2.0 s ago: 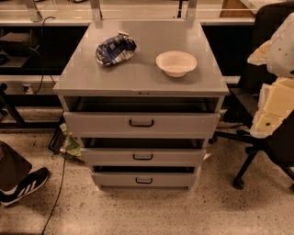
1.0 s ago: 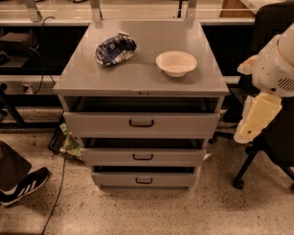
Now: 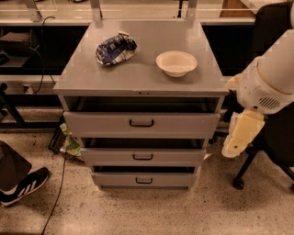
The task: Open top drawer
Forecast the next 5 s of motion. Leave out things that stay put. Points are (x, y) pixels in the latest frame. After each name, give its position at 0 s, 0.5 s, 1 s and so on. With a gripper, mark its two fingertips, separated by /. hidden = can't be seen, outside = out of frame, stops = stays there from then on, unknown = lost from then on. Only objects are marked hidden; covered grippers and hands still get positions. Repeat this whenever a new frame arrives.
robot gripper with yellow fingers: (227, 154)/(226, 85) (211, 161)/(213, 99) (204, 161)/(206, 102) (199, 158)/(203, 101) (194, 154)/(201, 101) (186, 149)/(196, 99) (179, 147)/(190, 100) (177, 149)/(188, 102) (176, 151)/(188, 105) (170, 149)/(182, 106) (165, 148)/(176, 106)

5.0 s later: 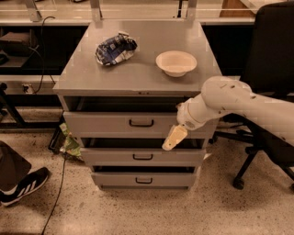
gray drawer with black handle: (142, 117) (142, 118) (142, 118) (141, 120) (141, 121) (141, 123) (140, 127) (140, 132) stops
robot gripper with yellow fingers: (165, 148)/(176, 106) (163, 145)/(174, 108) (164, 135)/(173, 111) (165, 134)/(172, 113) (166, 132)/(171, 115) (167, 133)/(170, 120) (166, 140)/(169, 129) (170, 149)/(172, 137) (171, 162)/(176, 132) (172, 173)/(180, 127) (176, 180)/(185, 135)

